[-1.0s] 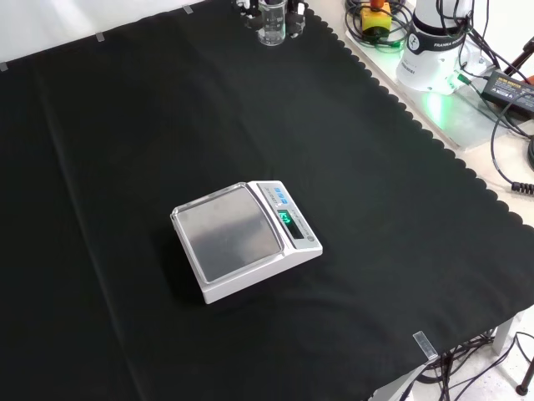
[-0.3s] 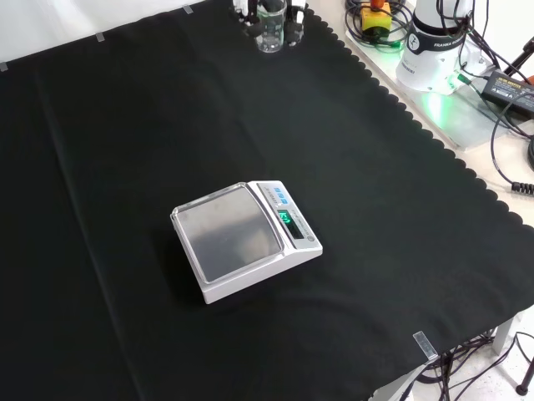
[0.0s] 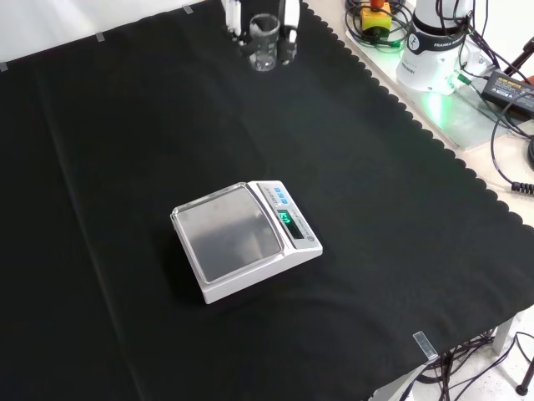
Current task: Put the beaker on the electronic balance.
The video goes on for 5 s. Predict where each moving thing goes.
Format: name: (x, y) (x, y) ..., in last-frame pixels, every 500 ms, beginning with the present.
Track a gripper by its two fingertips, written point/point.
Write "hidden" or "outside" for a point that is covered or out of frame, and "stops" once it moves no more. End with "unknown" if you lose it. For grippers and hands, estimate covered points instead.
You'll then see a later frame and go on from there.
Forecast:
clear glass beaker: (264, 43) (239, 77) (198, 124) (183, 183) (197, 197) (209, 209) (209, 211) (210, 216) (209, 216) (209, 215) (206, 207)
two-finger robot gripper: (247, 50)/(286, 58) (224, 86)/(261, 91) (182, 136)/(221, 140) (168, 200)/(207, 196) (182, 214)/(221, 211) (194, 226)/(232, 223) (194, 226)/(232, 223) (193, 228)/(233, 229) (193, 229)/(232, 232) (193, 229)/(232, 232) (193, 226)/(230, 224)

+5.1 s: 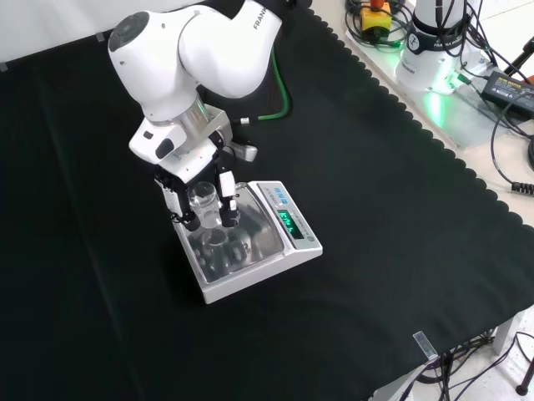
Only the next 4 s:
clear glass beaker: (205, 206) (208, 219) (209, 229) (208, 222) (196, 224) (188, 227) stops
steel weighing pan: (227, 232) (227, 232) (227, 232) (224, 232) (214, 235) (206, 237) stops
two-finger robot gripper: (193, 226)/(229, 222) (194, 239)/(230, 237) (194, 248)/(231, 247) (193, 242)/(229, 244) (155, 239)/(228, 236) (124, 228)/(221, 216) (127, 199)/(216, 180) (132, 130)/(211, 110) (132, 38)/(203, 23)

